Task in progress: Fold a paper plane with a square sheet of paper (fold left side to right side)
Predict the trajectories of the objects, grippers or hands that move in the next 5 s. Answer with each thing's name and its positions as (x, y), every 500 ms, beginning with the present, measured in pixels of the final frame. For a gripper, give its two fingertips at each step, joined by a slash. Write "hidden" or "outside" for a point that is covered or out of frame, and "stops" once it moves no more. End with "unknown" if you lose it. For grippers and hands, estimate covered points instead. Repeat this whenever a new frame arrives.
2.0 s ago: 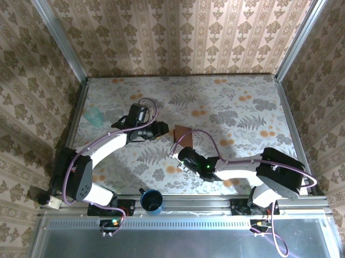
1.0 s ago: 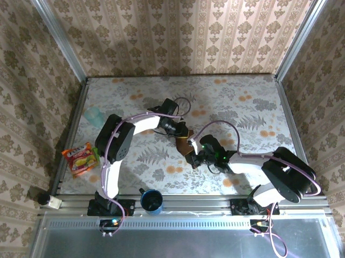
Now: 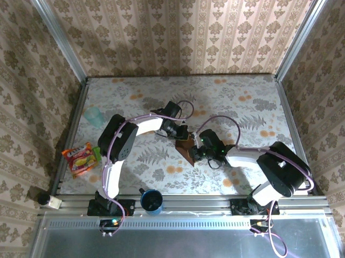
robot's left gripper: (187, 139)/(187, 139) (187, 139)/(187, 139) (187, 139)/(187, 139) (187, 139)/(187, 139) (187, 139)/(187, 139) (187, 139)/(187, 139) (187, 139)/(187, 139) (185, 135)/(186, 135) (179, 140)/(179, 140) (185, 148)/(186, 148) (184, 150)/(184, 150)

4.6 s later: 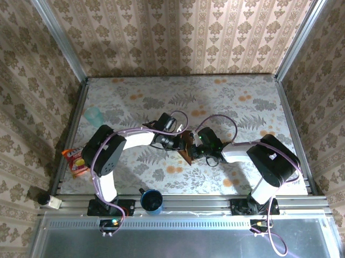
robot's right gripper: (189, 151)/(189, 151) (188, 151)/(188, 150) (188, 150)/(189, 150) (194, 144)/(198, 143) (191, 157)/(192, 157) (188, 158)/(189, 158) (188, 158)/(188, 158) (188, 160)/(188, 160) (189, 162)/(189, 162) stops

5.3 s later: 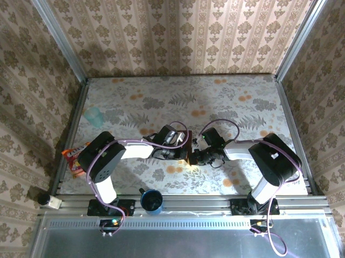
robot's left gripper: (186, 156)/(186, 156) (184, 154)/(184, 154) (173, 144)/(173, 144) (170, 139)/(171, 139) (182, 147)/(183, 147) (183, 150)/(183, 150) (183, 150)/(183, 150) (183, 150)/(183, 150) (185, 150)/(185, 150) (180, 145)/(185, 144) (168, 143)/(175, 141)
robot's right gripper: (190, 162)/(190, 162) (190, 163)/(190, 163) (189, 163)/(189, 163) (188, 162)/(189, 162) (188, 162)/(189, 162) (187, 159)/(187, 159) (185, 161)/(185, 161) (188, 163)/(188, 163) (193, 158)/(193, 159) (191, 149)/(195, 149) (190, 149)/(195, 149)

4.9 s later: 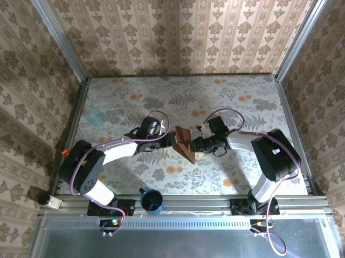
robot's left gripper: (169, 142)/(175, 140) (170, 143)/(177, 141) (171, 141)/(178, 139) (170, 138)/(178, 137) (177, 137)/(180, 136) (180, 136)/(180, 136) (179, 138)/(179, 138) (180, 137)/(180, 137) (179, 137)/(179, 137) (175, 137)/(179, 136) (151, 128)/(157, 125)
robot's right gripper: (190, 149)/(195, 149) (190, 148)/(195, 149) (190, 149)/(195, 149) (190, 149)/(195, 149) (190, 149)/(195, 149) (196, 141)/(203, 141) (186, 156)/(194, 152) (185, 156)/(191, 151) (187, 154)/(191, 152) (189, 153)/(189, 153) (189, 156)/(190, 156)

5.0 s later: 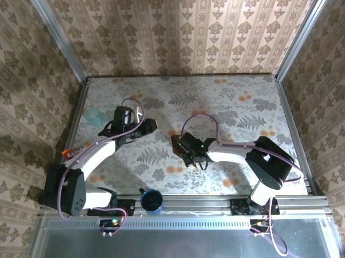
robot's left gripper: (151, 128)/(157, 125) (163, 143)/(170, 141) (177, 141)/(184, 140) (179, 142)/(186, 141) stops
robot's right gripper: (189, 156)/(190, 156) (191, 155)/(191, 155) (189, 154)/(189, 154) (189, 154)/(189, 154) (189, 155)/(189, 155) (188, 149)/(192, 149) (190, 147)/(194, 148) (188, 147)/(191, 147) (192, 148)/(192, 148) stops

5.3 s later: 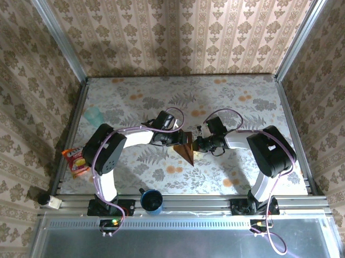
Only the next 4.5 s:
robot's left gripper: (179, 142)/(186, 141) (181, 140)/(184, 139) (187, 140)/(188, 140) (185, 142)/(185, 142) stops
robot's right gripper: (193, 149)/(193, 149) (192, 148)/(193, 148) (192, 148)/(193, 148) (192, 148)/(193, 148) (192, 148)/(192, 148) (192, 142)/(195, 142) (188, 155)/(188, 155) (189, 158)/(189, 158) (191, 161)/(191, 161) (193, 162)/(193, 162)

